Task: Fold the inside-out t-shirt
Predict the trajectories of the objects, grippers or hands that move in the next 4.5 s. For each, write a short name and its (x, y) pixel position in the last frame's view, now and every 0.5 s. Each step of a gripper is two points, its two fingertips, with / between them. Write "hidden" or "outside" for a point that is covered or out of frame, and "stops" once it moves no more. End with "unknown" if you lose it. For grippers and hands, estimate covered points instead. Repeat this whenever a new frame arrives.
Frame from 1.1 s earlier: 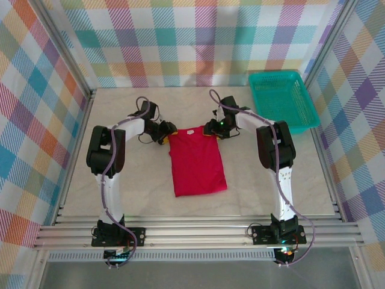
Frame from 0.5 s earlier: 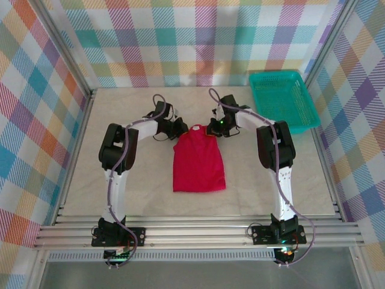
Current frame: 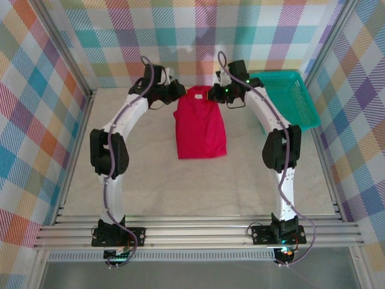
red t-shirt: (200, 125) (202, 135) (203, 145) (202, 142) (202, 143) (200, 137) (184, 125) (151, 116) (144, 114) (144, 114)
robot's left gripper: (185, 93)/(185, 93) (182, 127)/(183, 127) (185, 138)/(186, 138) (182, 134)/(183, 134) (176, 118)/(187, 115) (206, 143)/(217, 140) (186, 119)/(194, 114) (149, 115)/(162, 107) (130, 107)/(151, 103) (124, 152)/(145, 151)
robot's right gripper: (208, 98)/(209, 98) (213, 142)/(214, 142) (215, 140)/(215, 141) (216, 138)/(217, 138) (217, 126)/(227, 128) (235, 129)/(244, 132) (235, 132)/(243, 135) (233, 125)/(243, 128) (244, 121)/(266, 121) (257, 140)/(278, 141)

